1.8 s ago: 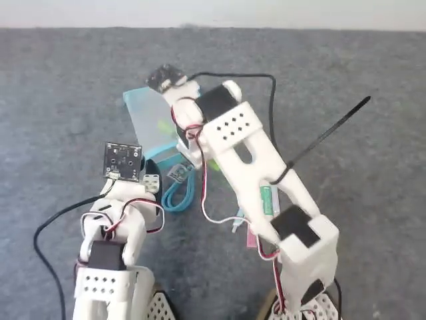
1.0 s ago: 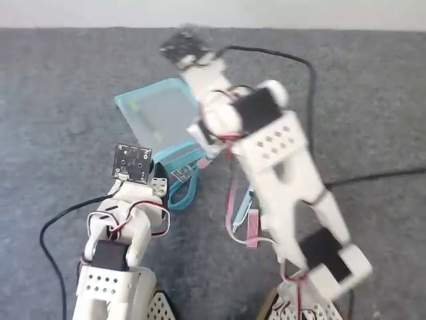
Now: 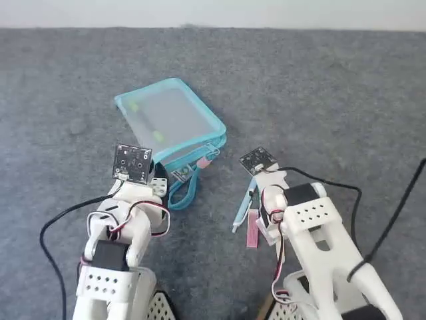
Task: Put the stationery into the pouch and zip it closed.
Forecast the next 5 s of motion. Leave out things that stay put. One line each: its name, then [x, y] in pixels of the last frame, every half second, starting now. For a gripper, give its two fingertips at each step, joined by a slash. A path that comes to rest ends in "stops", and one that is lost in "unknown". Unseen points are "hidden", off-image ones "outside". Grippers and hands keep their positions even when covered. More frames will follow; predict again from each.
cream and lavender pen: [278, 219] [281, 216] [285, 214] [287, 213] [285, 214] [284, 205] [268, 180] [223, 193] [204, 176] [194, 152] [182, 148]
light blue pen: [248, 195] [246, 193] [244, 191] [243, 189] stops
left gripper: [152, 160]/[158, 162] [148, 158]/[155, 160] [145, 157]/[151, 158] stops
right gripper: [264, 210]/[279, 205] [272, 201]/[287, 197] [280, 192]/[295, 189] [283, 192]/[296, 190] [280, 207]/[288, 204] [280, 200]/[287, 198] [267, 186]/[275, 182] [232, 206]/[239, 200] [207, 183]/[213, 177] [192, 154]/[198, 148] [184, 145]/[194, 137]

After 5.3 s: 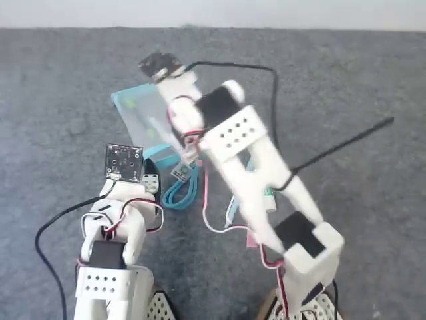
translucent blue zipper pouch: [166, 122] [166, 122] [166, 122] [166, 122] [166, 122] [166, 122] [166, 122] [166, 122] [166, 122] [122, 126] [124, 129]
lime green pen: [140, 119] [140, 119] [140, 119] [140, 119] [140, 119] [140, 119] [140, 119] [140, 119] [140, 119] [101, 137] [101, 137]
cream and lavender pen: [175, 145] [169, 123] [170, 121] [170, 121] [170, 120] [170, 120] [170, 119] [170, 118] [169, 115] [120, 115] [118, 119]
green and white glue stick: [266, 187] [266, 187] hidden hidden hidden hidden [280, 181] [246, 167] [191, 172] hidden hidden
left gripper: [142, 157]/[148, 158] [142, 157]/[148, 158] [142, 157]/[148, 158] [142, 157]/[148, 158] [143, 157]/[149, 158] [143, 158]/[149, 159] [143, 159]/[149, 160] [143, 159]/[149, 160] [143, 159]/[149, 160] [139, 158]/[146, 158] [124, 157]/[137, 157]
right gripper: [179, 139]/[192, 131] [228, 167]/[244, 160] [244, 182]/[260, 176] [252, 189]/[268, 185] [260, 193]/[275, 188] [268, 190]/[282, 186] [275, 187]/[288, 183] [247, 184]/[260, 177] [194, 184]/[204, 175] [186, 165]/[196, 156] [219, 181]/[230, 174]

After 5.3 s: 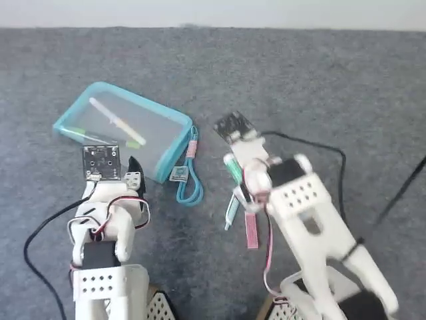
translucent blue zipper pouch: [126, 131] [126, 131] [126, 131] [126, 131] [126, 131] [126, 131] [126, 132] [144, 139] [148, 141] stops
lime green pen: [100, 137] [100, 137] [100, 137] [100, 137] [100, 137] [100, 137] [101, 137] [119, 142] [123, 143] stops
cream and lavender pen: [118, 121] [118, 121] [118, 121] [118, 121] [118, 121] [118, 121] [118, 122] [137, 128] [141, 129] stops
green and white glue stick: [238, 178] [275, 191] hidden hidden [276, 192] stops
right gripper: [238, 190]/[250, 184] [270, 196]/[283, 191] [254, 173]/[272, 169] [208, 162]/[224, 159] [184, 167]/[201, 163] [192, 173]/[198, 171] [248, 153]/[254, 151] [271, 157]/[284, 153] [229, 162]/[242, 155] [213, 166]/[224, 158] [214, 164]/[225, 156]

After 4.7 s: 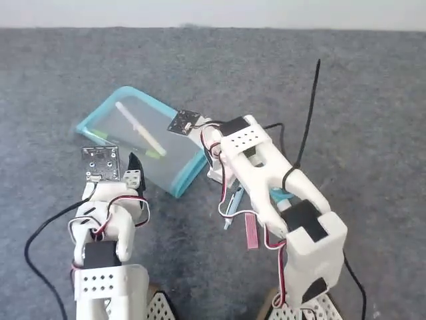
translucent blue zipper pouch: [148, 141] [148, 141] [148, 141] [148, 141] [148, 141] [148, 141] [150, 139] [153, 139] [153, 143] stops
lime green pen: [123, 143] [123, 143] [123, 143] [123, 143] [123, 143] [123, 143] [126, 143] [129, 144] [129, 146] stops
cream and lavender pen: [141, 129] [141, 129] [141, 129] [141, 129] [141, 129] [141, 129] [143, 128] [146, 128] [147, 131] stops
light blue pen: [240, 189] [240, 189] [240, 189] [240, 189] [239, 194] [238, 202] stops
left gripper: [114, 153]/[131, 152] [117, 153]/[134, 152] [117, 153]/[134, 152] [117, 153]/[134, 152] [117, 153]/[134, 152] [117, 153]/[134, 152] [117, 153]/[134, 152] [118, 155]/[135, 154] [118, 157]/[138, 157] [115, 155]/[143, 157] [151, 160]/[182, 172]
right gripper: [210, 167]/[221, 159] [216, 162]/[227, 155] [220, 159]/[231, 152] [224, 157]/[234, 150] [223, 157]/[230, 151] [224, 151]/[229, 148] [228, 142]/[233, 139] [230, 147]/[235, 143] [231, 156]/[236, 152] [232, 159]/[237, 155] [232, 159]/[237, 155]

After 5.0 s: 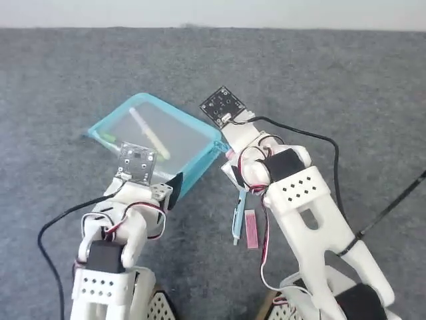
translucent blue zipper pouch: [156, 145] [160, 142] [164, 142] [167, 144] [169, 145] [168, 144] [167, 142] [175, 140] [171, 139] [166, 137] [162, 139]
lime green pen: [131, 147] [135, 148] [139, 149] [142, 150] [144, 150] [142, 147] [140, 145] [148, 142] [144, 135] hidden hidden
cream and lavender pen: [149, 133] [152, 130] [156, 131] [161, 134] [162, 136] [160, 134] [158, 132] [168, 130] [166, 129] stops
left gripper: [151, 160]/[182, 172] [160, 163]/[188, 175] [166, 167]/[193, 179] [171, 171]/[199, 184] [172, 172]/[200, 185] [165, 168]/[193, 178] [158, 163]/[185, 172] [158, 162]/[184, 170] [150, 165]/[156, 167] [120, 162]/[126, 163] [116, 159]/[121, 162]
right gripper: [232, 159]/[237, 155] [235, 152]/[240, 149] [235, 149]/[241, 146] [234, 149]/[239, 146] [233, 148]/[238, 144] [233, 145]/[239, 142] [234, 142]/[239, 139] [242, 151]/[248, 148] [243, 163]/[248, 159] [242, 175]/[247, 171] [239, 192]/[248, 186]

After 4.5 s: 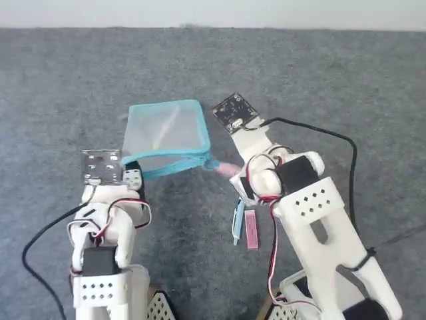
translucent blue zipper pouch: [166, 137] [162, 139] [159, 140] stops
pink rectangular eraser: [251, 229] hidden hidden hidden hidden [284, 171] [300, 168] [301, 170] hidden hidden hidden
left gripper: [120, 162]/[126, 163] [116, 159]/[121, 162] [112, 157]/[116, 161] [109, 155]/[113, 160] stops
right gripper: [242, 175]/[247, 171] [239, 192]/[248, 186] [237, 208]/[248, 201] [237, 223]/[249, 214] [249, 215]/[259, 209] [280, 173]/[290, 169] [292, 161]/[305, 158] [291, 165]/[307, 163] [295, 170]/[307, 168] [280, 178]/[291, 174] [261, 187]/[271, 181]

